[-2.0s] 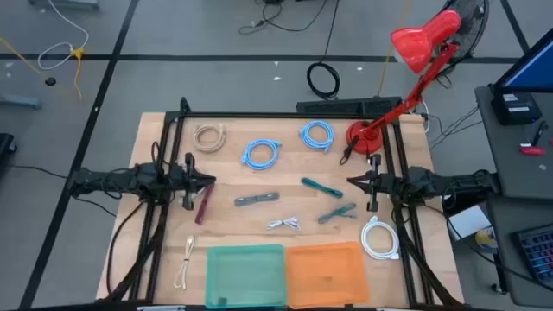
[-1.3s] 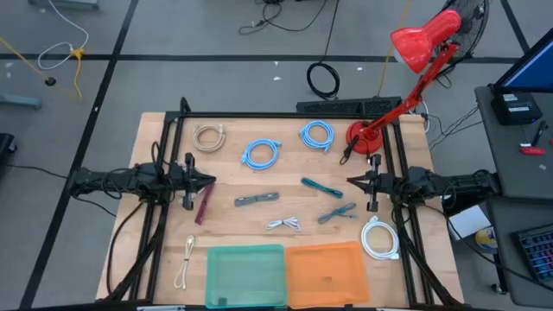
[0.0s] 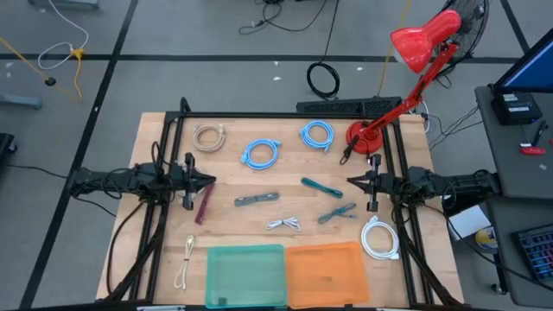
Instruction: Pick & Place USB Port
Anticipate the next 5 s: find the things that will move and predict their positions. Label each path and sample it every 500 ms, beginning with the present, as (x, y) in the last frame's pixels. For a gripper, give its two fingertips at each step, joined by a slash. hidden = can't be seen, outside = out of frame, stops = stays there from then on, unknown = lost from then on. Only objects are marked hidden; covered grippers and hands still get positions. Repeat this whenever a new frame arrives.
robot's left gripper: (216, 179)/(216, 180) (216, 179)/(216, 180) (216, 179)/(216, 180) (216, 178)/(216, 180) (216, 179)/(216, 180) (216, 179)/(216, 180) (216, 178)/(216, 180) (216, 179)/(216, 180) (216, 179)/(216, 180) (216, 179)/(216, 180) (191, 162)/(190, 164)
robot's right gripper: (345, 183)/(345, 183) (345, 183)/(345, 183) (345, 183)/(345, 183) (345, 183)/(345, 183) (345, 183)/(345, 183) (345, 183)/(345, 183) (346, 182)/(346, 182) (390, 156)/(390, 156) (405, 151)/(405, 151) (399, 153)/(399, 153) (366, 157)/(366, 157)

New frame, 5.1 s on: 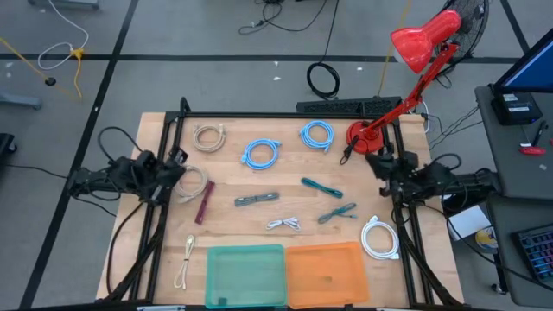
robot's left gripper: (187, 172)/(186, 174) (186, 182)/(185, 183) (197, 185)/(196, 187) (197, 185)/(196, 187) (216, 169)/(216, 170) (209, 148)/(210, 150) (206, 129)/(214, 136) (202, 135)/(207, 144) (207, 144)/(211, 154) (206, 142)/(209, 151) (208, 147)/(210, 149)
robot's right gripper: (359, 160)/(359, 160) (338, 171)/(339, 165) (313, 187)/(314, 179) (287, 200)/(287, 189) (269, 198)/(270, 188) (274, 199)/(275, 189) (279, 201)/(281, 192) stops

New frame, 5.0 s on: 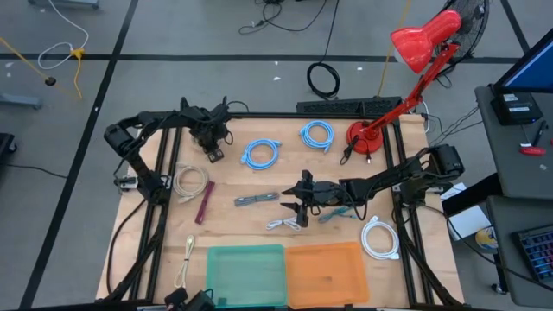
beige coiled cable: (208, 138) (212, 133) (224, 145) (233, 175) (245, 190) (250, 194) (250, 198) (257, 203) (265, 205) (266, 207) (284, 220)
robot's left gripper: (208, 147)/(210, 149) (217, 135)/(218, 136) (227, 175)/(226, 177) (231, 190)/(230, 193) (246, 213)/(245, 215) (246, 213)/(246, 215) (246, 214)/(245, 216) (254, 221)/(253, 224) (261, 223)/(260, 225) (256, 221)/(254, 225) (237, 212)/(235, 221)
robot's right gripper: (280, 202)/(281, 193) (279, 202)/(280, 193) (276, 205)/(277, 195) (274, 182)/(277, 173) (264, 186)/(267, 175) (261, 194)/(265, 180) (261, 191)/(265, 177) (261, 190)/(265, 177) (262, 189)/(265, 181) (265, 194)/(266, 193) (284, 210)/(284, 209)

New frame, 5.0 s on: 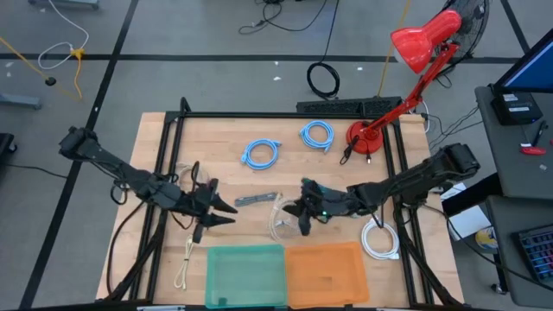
beige coiled cable: (284, 220) (308, 257) (311, 274) stops
robot's left gripper: (237, 212)/(235, 221) (235, 207)/(234, 215) (233, 199)/(232, 207) (230, 196)/(229, 204) (230, 196)/(229, 204) (231, 196)/(229, 204) (231, 196)/(229, 204) (231, 201)/(231, 208) (235, 207)/(235, 214) (231, 214)/(231, 222) (232, 213)/(231, 221)
robot's right gripper: (284, 210)/(284, 209) (310, 250)/(311, 250) (318, 268)/(319, 267) (319, 263)/(320, 263) (317, 261)/(321, 258) (305, 255)/(310, 250) (289, 231)/(293, 223) (283, 200)/(286, 193) (265, 196)/(266, 188) (258, 197)/(259, 186) (264, 198)/(264, 189)

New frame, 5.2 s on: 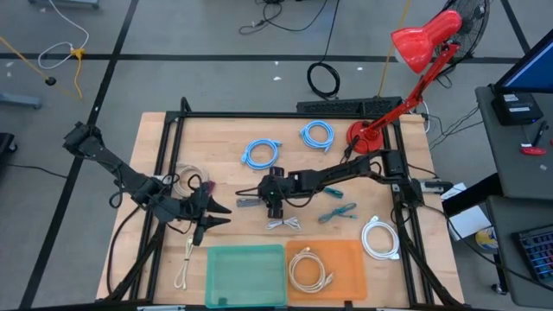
grey bundled cable: (257, 201) (258, 201) (258, 200) (258, 198) (257, 225) (256, 252) (251, 251) (252, 246) (254, 248) (256, 252) (257, 254)
robot's right gripper: (264, 199)/(264, 189) (262, 209)/(262, 199) (264, 202)/(265, 193) (265, 198)/(265, 197) (260, 209)/(260, 208) (267, 254)/(267, 253) (258, 255)/(258, 254) (260, 248)/(260, 247) (262, 251)/(262, 250) (262, 251)/(262, 248) (258, 256)/(258, 249)

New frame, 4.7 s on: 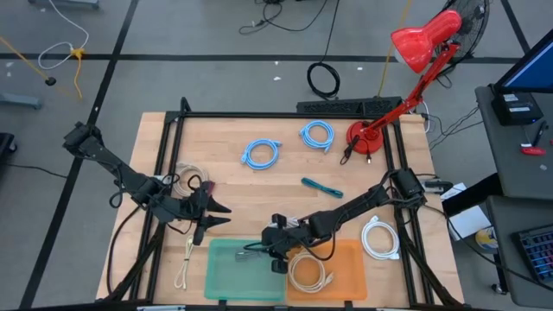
robot's left gripper: (231, 212)/(231, 220) (231, 212)/(231, 220) (231, 212)/(231, 220) (231, 212)/(231, 220) (232, 211)/(231, 219) (227, 193)/(229, 200) (203, 173)/(208, 176) (194, 170)/(200, 171) (199, 173)/(205, 174) (202, 175)/(207, 176) (212, 171)/(217, 173)
robot's right gripper: (261, 251)/(262, 245) (258, 263)/(257, 255) (296, 256)/(295, 249) (319, 239)/(320, 234) (328, 206)/(330, 202) (311, 206)/(311, 200) (305, 212)/(305, 207) stops

